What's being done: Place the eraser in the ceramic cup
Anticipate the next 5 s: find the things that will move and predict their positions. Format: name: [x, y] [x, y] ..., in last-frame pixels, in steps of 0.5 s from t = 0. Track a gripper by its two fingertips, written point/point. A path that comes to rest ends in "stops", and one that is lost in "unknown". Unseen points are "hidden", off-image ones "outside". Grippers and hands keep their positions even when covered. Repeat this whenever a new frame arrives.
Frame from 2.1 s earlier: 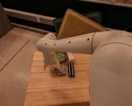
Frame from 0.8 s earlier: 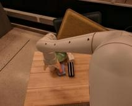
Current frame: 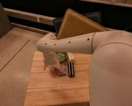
robot's right gripper: [46, 70]/[59, 69] [48, 62]/[60, 60] [52, 56]/[65, 54] [62, 58]/[75, 57] [66, 57]/[78, 58] [66, 60]/[77, 61] [68, 60]/[79, 61] [70, 61]/[80, 62] [68, 63]/[78, 63] [67, 64]/[76, 65] [67, 65]/[75, 65]

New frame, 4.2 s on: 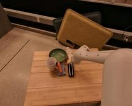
black and white striped eraser: [71, 69] [71, 70] [72, 70] [72, 70] [73, 63] [73, 56] [72, 55] [69, 46] [60, 46] [55, 50] [51, 53]
robot's right gripper: [67, 63]/[77, 64] [67, 64]/[76, 65] [69, 65]/[73, 65] [72, 64]/[72, 64] [75, 56]/[76, 56] [72, 50]/[73, 50] [71, 49]/[72, 49] [68, 40]/[69, 40] [56, 38]/[57, 38] [50, 44]/[51, 43] [46, 47]/[47, 47]

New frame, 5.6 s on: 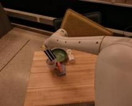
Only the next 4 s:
black and white striped eraser: [49, 53] [47, 53] [45, 53] [45, 55] [45, 56] [46, 57] [47, 58] [48, 59] [48, 59]
robot's right gripper: [44, 48]/[45, 47] [42, 48]/[43, 48] [41, 48]/[42, 48] [40, 50]/[41, 49] [40, 51]/[41, 50] [40, 52]/[41, 51] [42, 53]/[43, 53] [41, 56]/[45, 51] [39, 58]/[48, 49]

